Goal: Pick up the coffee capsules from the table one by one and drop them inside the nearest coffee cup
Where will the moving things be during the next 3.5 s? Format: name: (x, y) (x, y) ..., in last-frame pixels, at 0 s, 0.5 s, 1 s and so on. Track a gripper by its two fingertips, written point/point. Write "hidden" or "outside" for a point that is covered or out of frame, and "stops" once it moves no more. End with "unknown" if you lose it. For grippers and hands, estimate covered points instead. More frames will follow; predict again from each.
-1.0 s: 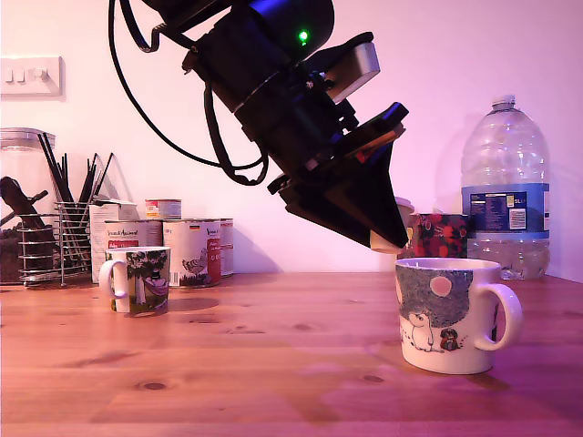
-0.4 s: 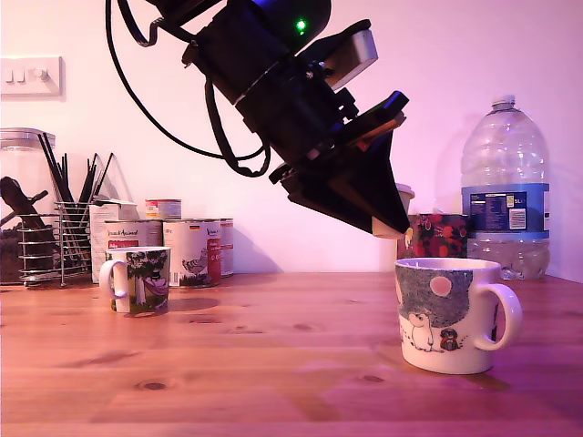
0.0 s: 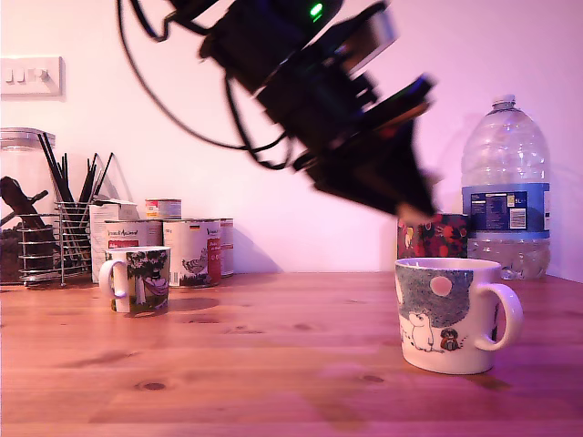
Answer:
white coffee capsule: (418, 198) (452, 194) (451, 218) (451, 237) hidden hidden hidden hidden
gripper: (413, 216)/(432, 212) (445, 213)/(466, 209) (444, 257)/(466, 254) (439, 260)/(467, 257) (434, 259)/(475, 255) (446, 231)/(447, 231) (346, 179)/(346, 179) (240, 178)/(241, 178)

